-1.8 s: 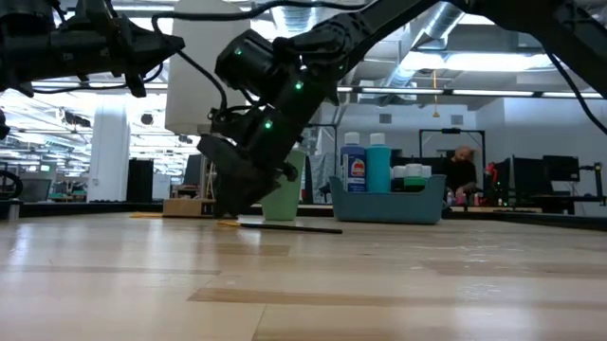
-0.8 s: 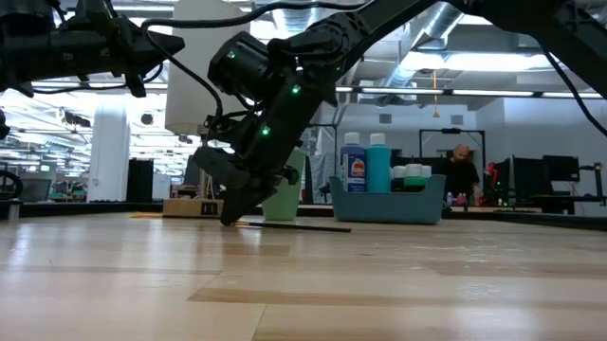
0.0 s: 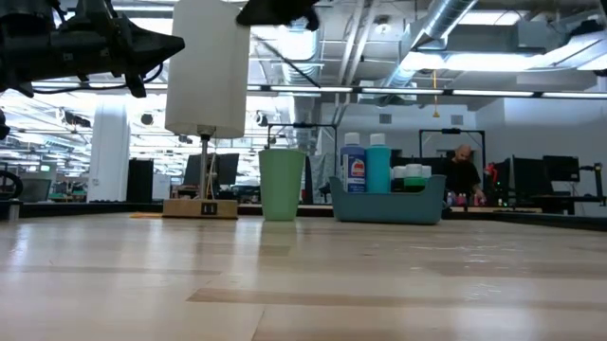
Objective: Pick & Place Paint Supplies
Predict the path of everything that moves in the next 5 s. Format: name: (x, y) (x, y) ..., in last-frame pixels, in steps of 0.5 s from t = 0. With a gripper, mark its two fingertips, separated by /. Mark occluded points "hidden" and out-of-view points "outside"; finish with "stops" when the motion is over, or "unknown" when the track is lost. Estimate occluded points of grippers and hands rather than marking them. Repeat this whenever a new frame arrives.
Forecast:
thin black paintbrush: (280, 56) (294, 55) (284, 94) (276, 128) (276, 175) (275, 177) (275, 177) (275, 177) (278, 177) (283, 178) (284, 178)
robot's right gripper: (237, 26)/(237, 26) (294, 16)/(294, 16) (278, 53)/(278, 53) (270, 79)/(270, 79) (268, 87)/(273, 88) (249, 54)/(264, 55) (236, 124)/(237, 124) (217, 163)/(217, 163) (221, 180)/(221, 180) (224, 194)/(224, 194) (217, 192)/(217, 192)

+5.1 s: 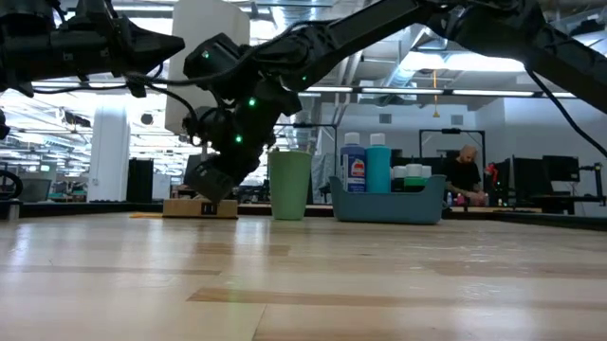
robot's left gripper: (184, 43)/(184, 43) (184, 43)/(184, 43) (183, 39)/(183, 39) (183, 37)/(183, 37) (182, 34)/(182, 33) (178, 22)/(178, 22) outside outside (191, 39)/(191, 39) (191, 116)/(191, 116) (163, 152)/(164, 151)
robot's right gripper: (219, 189)/(219, 189) (227, 66)/(227, 66) outside outside outside (537, 11)/(537, 11) outside outside outside outside outside

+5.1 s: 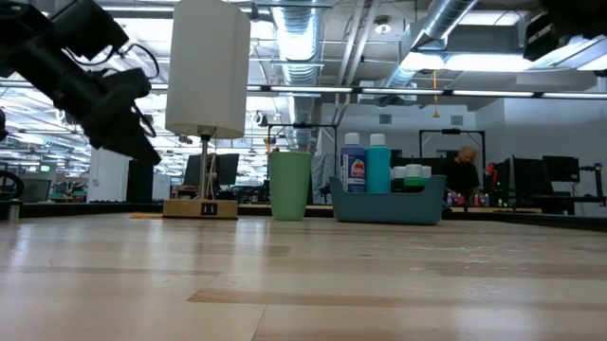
robot's left gripper: (158, 160)/(160, 159) (137, 186)/(147, 191) (133, 188)/(146, 194) (132, 205)/(144, 213) (133, 222)/(136, 223) (135, 225)/(135, 225) (162, 191)/(162, 191) (152, 193)/(152, 193) (109, 189)/(111, 189) (105, 192)/(122, 192) (113, 213)/(126, 220)

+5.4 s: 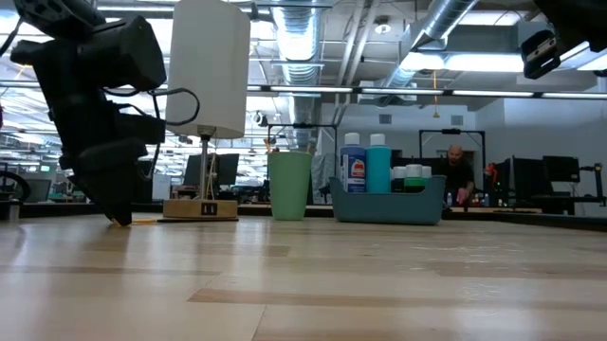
wide orange-bristled paintbrush: (175, 221) (183, 213) (198, 199) (233, 181) (232, 224) (233, 224) (233, 224) (235, 224) (242, 220) (258, 197) (258, 177)
robot's left gripper: (114, 222)/(125, 227) (115, 227)/(116, 227) (155, 172)/(155, 172) (208, 111)/(208, 111) (228, 91)/(228, 91) (185, 168)/(192, 165) (186, 203)/(196, 209) (177, 226)/(187, 233) (187, 223)/(187, 223) (211, 168)/(211, 168) (230, 109)/(230, 109)
robot's right gripper: outside outside outside (540, 4)/(540, 4) (540, 5)/(540, 5) (540, 8)/(540, 8) stops

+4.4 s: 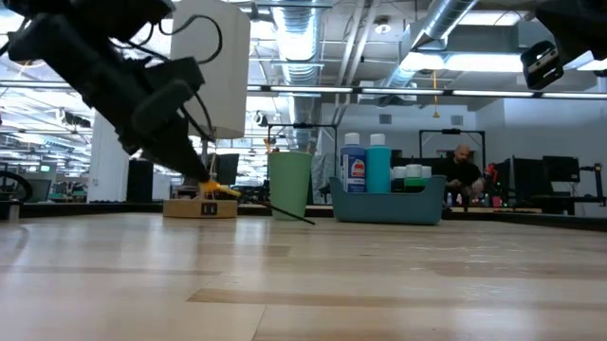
wide orange-bristled paintbrush: (257, 204) (260, 171) (252, 199) (244, 226) (244, 226) (244, 226) (244, 226) (252, 178) (260, 129) (268, 81) (268, 42)
robot's left gripper: (208, 179)/(208, 179) (226, 119)/(226, 119) (239, 91)/(239, 91) (208, 147)/(210, 146) (183, 173)/(189, 168) (192, 207)/(198, 210) (196, 232)/(203, 238) (196, 244)/(196, 245) (221, 186)/(221, 186) (242, 65)/(242, 65) (238, 20)/(238, 20)
robot's right gripper: (540, 12)/(540, 12) (540, 12)/(540, 12) (540, 12)/(540, 12) (540, 14)/(540, 14) (540, 16)/(540, 16) (540, 15)/(540, 15) (540, 16)/(540, 16) (540, 16)/(540, 16) (540, 16)/(540, 16) (540, 19)/(540, 19) (503, 4)/(503, 4)

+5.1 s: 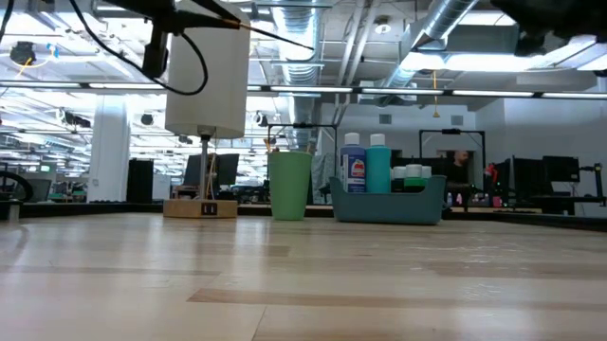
wide orange-bristled paintbrush: (267, 34) (271, 50) (275, 62) (276, 63) (276, 63) (276, 63) (281, 58) (294, 46) (301, 58) (299, 109) (297, 154)
robot's left gripper: (239, 23)/(239, 23) (245, 37)/(245, 37) (250, 49)/(250, 49) (250, 46)/(250, 46) (250, 46)/(250, 46) (250, 46)/(250, 46) (251, 40)/(253, 33) outside outside outside outside
robot's right gripper: outside (399, 10)/(397, 7) (289, 24)/outside (257, 58)/(256, 30) (261, 60)/(260, 40) (263, 58)/(263, 57) (268, 54)/(268, 54) (285, 19)/(285, 19) (299, 45)/(299, 45) (302, 87)/(302, 87) (298, 101)/(299, 101)

